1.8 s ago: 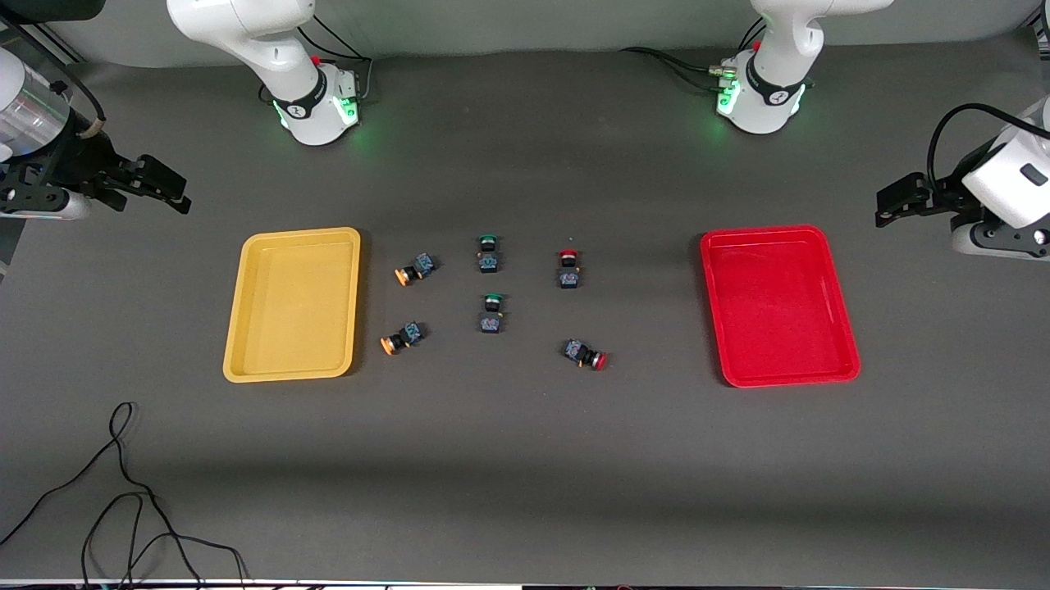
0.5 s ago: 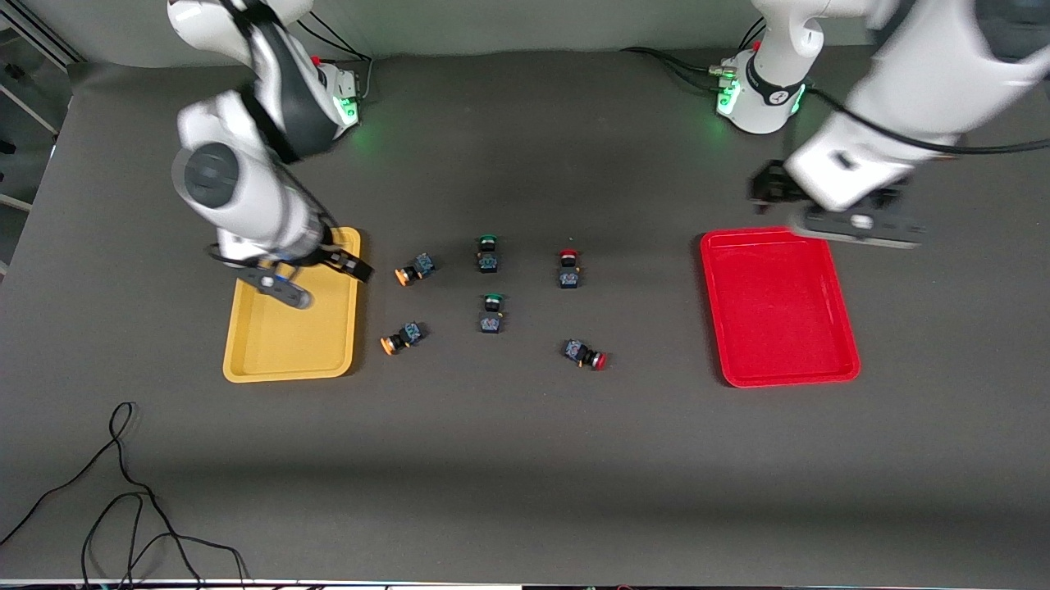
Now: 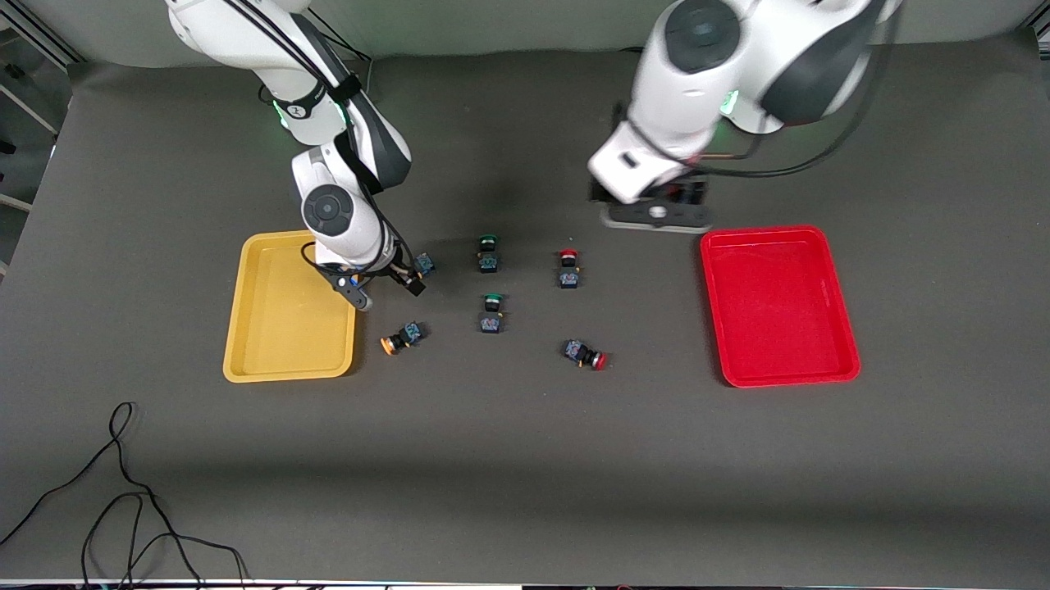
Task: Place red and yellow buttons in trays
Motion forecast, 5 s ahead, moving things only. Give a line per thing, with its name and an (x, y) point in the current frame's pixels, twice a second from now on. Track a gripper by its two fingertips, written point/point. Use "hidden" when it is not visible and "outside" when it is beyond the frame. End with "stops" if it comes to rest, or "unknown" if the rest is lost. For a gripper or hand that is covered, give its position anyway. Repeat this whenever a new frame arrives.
yellow push button: (415, 269) (415, 269) (413, 269) (404, 269) (337, 261) (287, 258) (289, 267) (290, 274) hidden hidden hidden
red push button: (568, 269) (568, 269) hidden hidden hidden hidden hidden (766, 300) hidden hidden hidden
robot's left gripper: (613, 211)/(672, 214) (553, 237)/(604, 239) (553, 260)/(597, 261) (554, 273)/(593, 272) (563, 279)/(581, 276) (602, 288)/(621, 285) (728, 290)/(749, 289) (749, 311)/(768, 311) (734, 311)/(764, 310) (749, 306)/(798, 300) (661, 329)/(702, 302)
robot's right gripper: (384, 260)/(414, 287) (404, 250)/(430, 277) (408, 255)/(426, 274) (411, 263)/(422, 274) (313, 248)/(326, 260) (295, 255)/(308, 266) (274, 263)/(287, 272) (293, 267)/(305, 277) (286, 266)/(308, 284) (304, 293)/(331, 319) (381, 317)/(407, 348)

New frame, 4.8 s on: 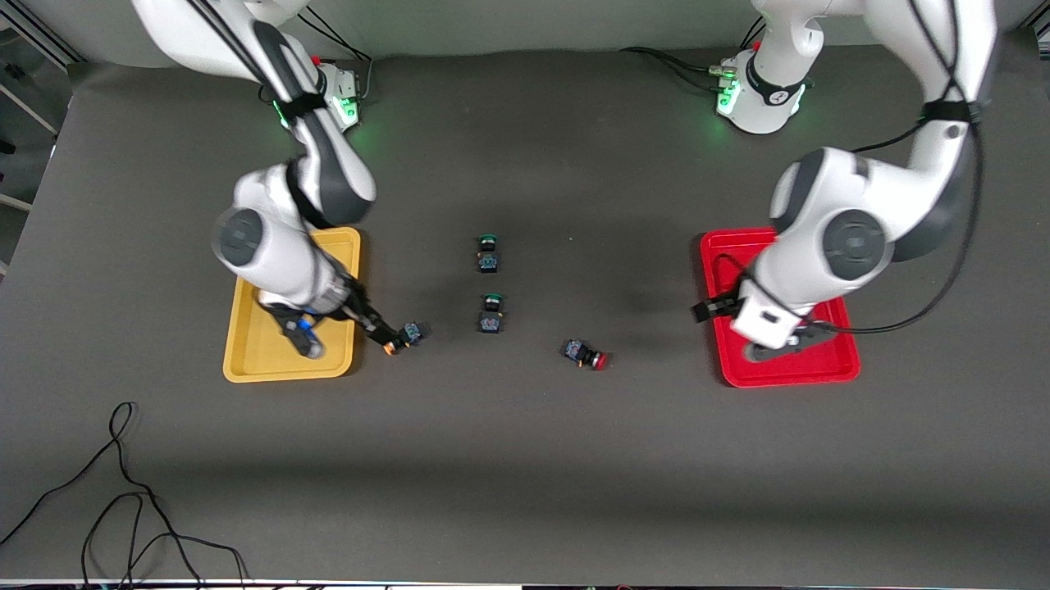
yellow push button: (402, 338) (402, 338) (401, 337) (369, 332) (337, 327) (309, 324) (299, 331) stops
red push button: (584, 354) (584, 354) (584, 354) (584, 354) (584, 354) (590, 352) (645, 331) (738, 297) (791, 291) stops
robot's left gripper: (703, 316)/(751, 299) (605, 353)/(633, 314) (580, 370)/(597, 329) (580, 377)/(596, 338) (583, 370)/(592, 350) (586, 372)/(593, 356) (638, 349)/(651, 336) (739, 303)/(756, 296) (787, 303)/(804, 300) (782, 304)/(817, 302) (823, 295)/(876, 292)
robot's right gripper: (365, 306)/(392, 337) (388, 325)/(412, 356) (391, 325)/(414, 356) (396, 329)/(412, 351) (396, 330)/(408, 345) (299, 320)/(312, 333) (294, 326)/(308, 338) (290, 326)/(309, 342) (266, 326)/(297, 348) (140, 275)/(191, 285) (118, 236)/(175, 240)

